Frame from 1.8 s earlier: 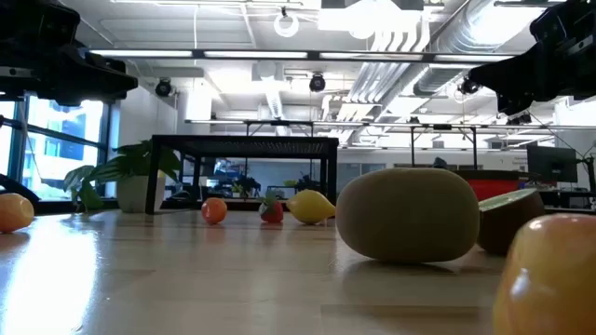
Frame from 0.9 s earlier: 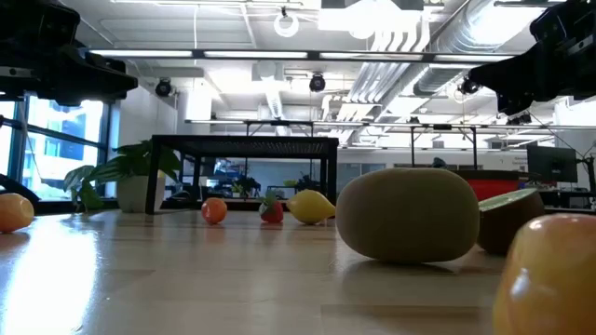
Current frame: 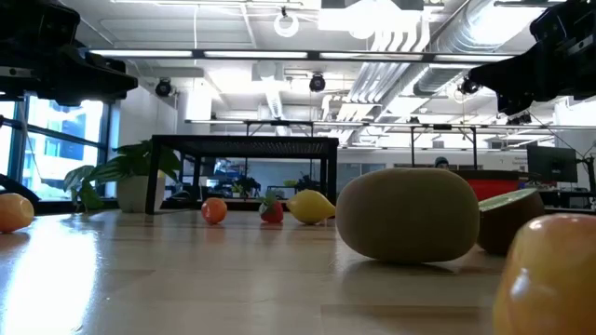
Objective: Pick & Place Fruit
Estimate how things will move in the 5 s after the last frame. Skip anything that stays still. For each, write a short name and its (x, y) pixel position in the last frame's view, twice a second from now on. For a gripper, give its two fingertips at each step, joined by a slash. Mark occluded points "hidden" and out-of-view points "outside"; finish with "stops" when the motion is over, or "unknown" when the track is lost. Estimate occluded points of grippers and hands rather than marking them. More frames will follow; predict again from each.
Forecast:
robot's right gripper: (470, 78)/(470, 78) (470, 78)/(470, 78) (470, 78)/(470, 78) (470, 78)/(470, 78) (470, 77)/(470, 78) (470, 77)/(470, 78) (469, 77)/(469, 78) (469, 77)/(469, 78) (471, 76)/(471, 76) (471, 76)/(471, 76) (472, 53)/(472, 53)

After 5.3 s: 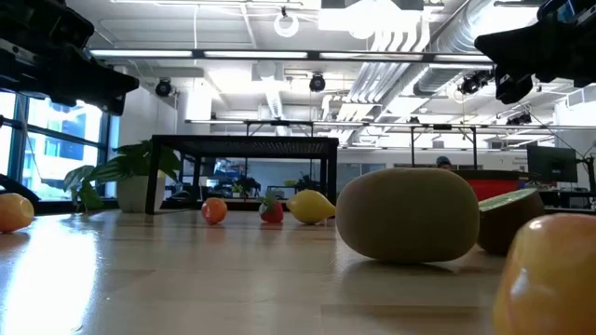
robot's right gripper: (475, 44)/(475, 44) (476, 44)/(475, 44) (475, 44)/(475, 44) (471, 48)/(471, 49) (464, 48)/(464, 48) (445, 46)/(445, 46) (421, 46)/(421, 46) (415, 46)/(415, 46) (408, 91)/(408, 91) (421, 123)/(421, 123) (429, 123)/(429, 123)

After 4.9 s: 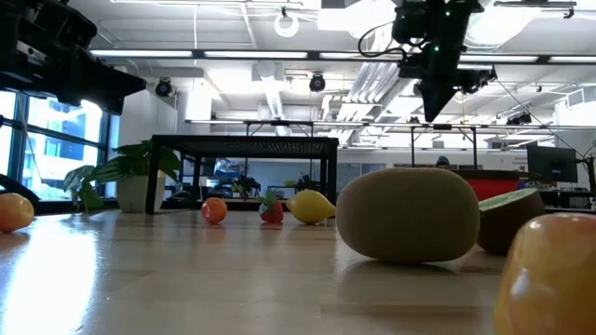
robot's right gripper: (430, 123)/(430, 123) (430, 128)/(430, 128) (430, 131)/(438, 134) (443, 132)/(447, 135) (459, 163)/(462, 161) (467, 184)/(471, 179) (463, 192)/(467, 187) (460, 191)/(462, 188) (457, 189)/(457, 189) stops

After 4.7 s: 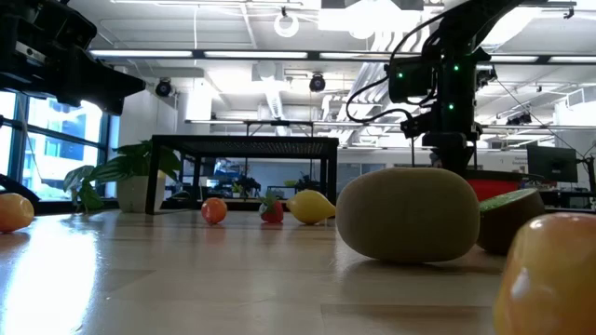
red collapsible colander: (477, 193) (477, 193) (478, 189) (436, 141) (400, 93) (381, 77) (348, 78) (314, 84) (303, 93) (292, 103) (283, 111)
robot's right gripper: (452, 189)/(453, 189) (453, 189)/(453, 189) (453, 189)/(453, 189) (411, 133)/(411, 133) (383, 72)/(383, 72) (369, 63)/(369, 63) (339, 65)/(340, 65) (310, 82)/(310, 82) (303, 90)/(303, 90) (305, 106)/(305, 106) (300, 104)/(299, 102)

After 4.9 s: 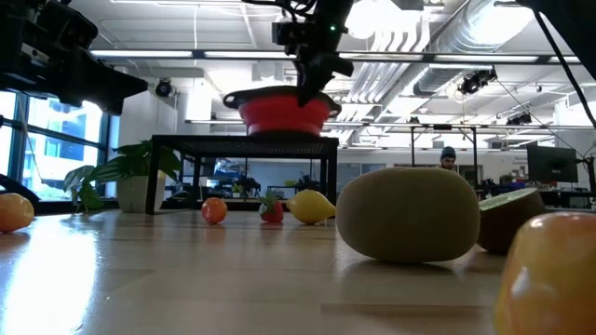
robot's right gripper: (302, 105)/(301, 104) (306, 106)/(300, 100) (317, 98)/(307, 88) (339, 56)/(336, 51) (362, 51)/(362, 52) (364, 34)/(364, 34) (367, 51)/(367, 51) (377, 73)/(377, 73) (363, 97)/(363, 97) (353, 115)/(353, 115) (343, 112)/(343, 112)

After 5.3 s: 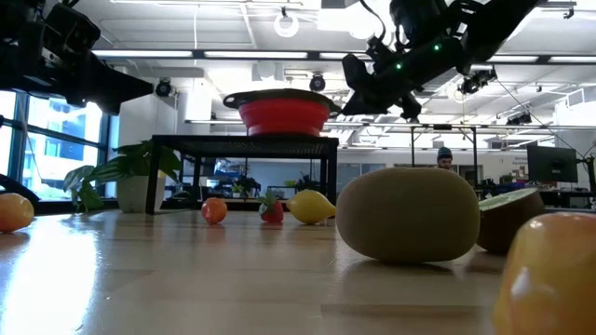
red collapsible colander: (283, 112) (283, 112) (283, 112) (284, 111) (280, 111) (274, 112) (264, 112) (241, 109) (235, 112) stops
robot's right gripper: (343, 112)/(343, 112) (343, 123)/(343, 123) (331, 103)/(331, 103) (311, 101)/(311, 101) (324, 117)/(324, 117) (325, 118)/(325, 118) (303, 127)/(303, 127) (269, 118)/(269, 118) (254, 119)/(254, 119) (264, 92)/(264, 92) (284, 72)/(284, 72)

